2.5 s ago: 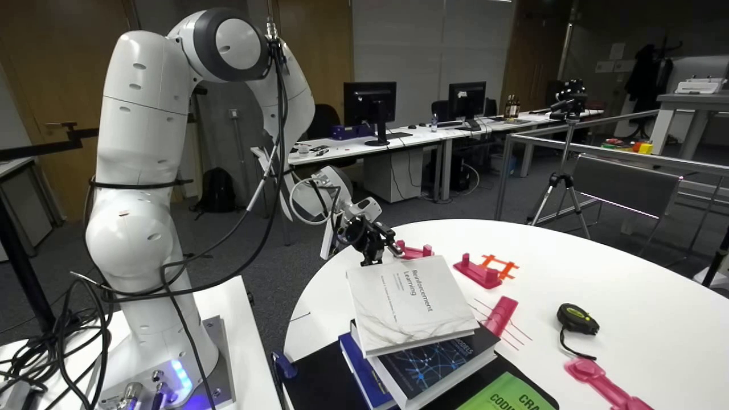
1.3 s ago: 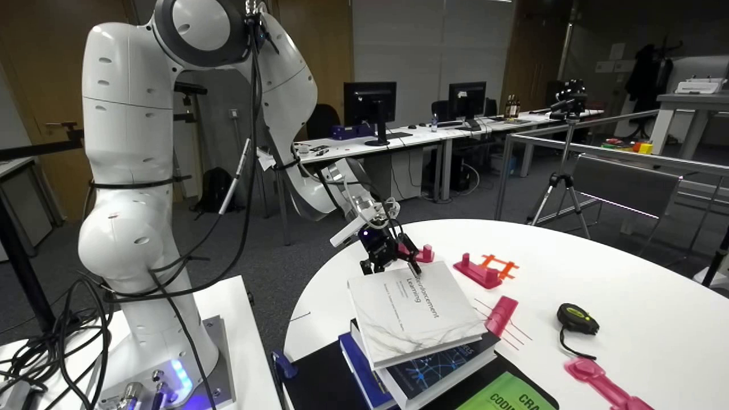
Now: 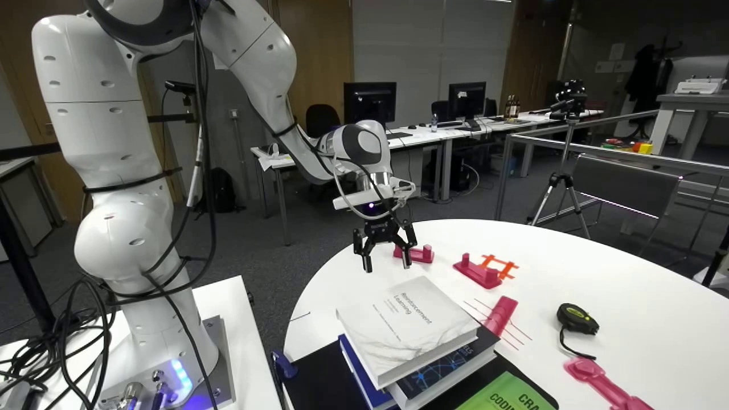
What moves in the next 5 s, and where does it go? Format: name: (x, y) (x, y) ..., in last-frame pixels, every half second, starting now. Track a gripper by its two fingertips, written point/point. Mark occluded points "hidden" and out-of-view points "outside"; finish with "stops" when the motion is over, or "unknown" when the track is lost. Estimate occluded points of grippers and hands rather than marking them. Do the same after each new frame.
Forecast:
gripper: (407, 268)/(372, 272) (400, 268)/(366, 269) (380, 247)/(353, 243) (360, 219)/(344, 216) (336, 208)/(330, 206) (332, 208)/(327, 206) (332, 208)/(327, 206) (332, 208)/(327, 206) (332, 208)/(327, 206) (333, 211)/(328, 210) (332, 258)/(324, 252)

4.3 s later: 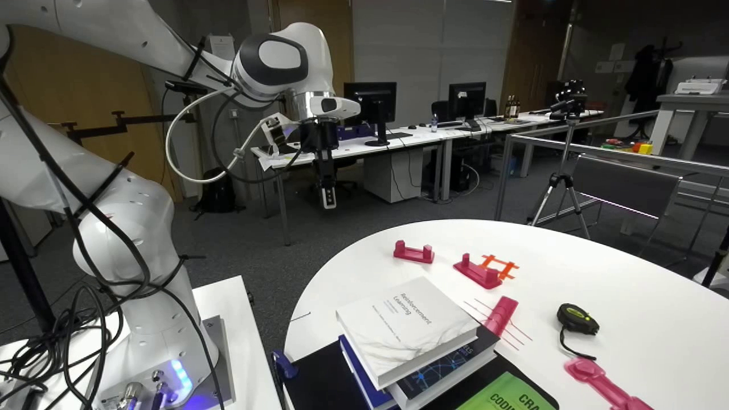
gripper: (333, 208)/(328, 207) (334, 238)/(326, 236) (319, 286)/(316, 272) (345, 306)/(334, 288) (348, 314)/(334, 295) (340, 307)/(328, 290) (327, 312)/(314, 296) (314, 334)/(303, 315) (316, 351)/(307, 328) (338, 349)/(330, 325) (353, 345)/(343, 322)

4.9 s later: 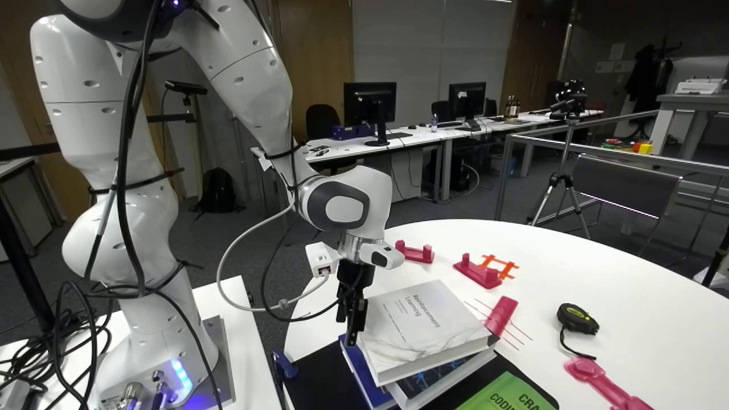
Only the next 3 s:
white hardcover book: (415, 325) (424, 324) (432, 322) stops
gripper: (351, 346)/(341, 323) (367, 342)/(353, 322) (378, 343)/(356, 327) (387, 339)/(362, 326) (400, 300)/(381, 284) (385, 245)/(373, 232) (362, 215)/(355, 209)

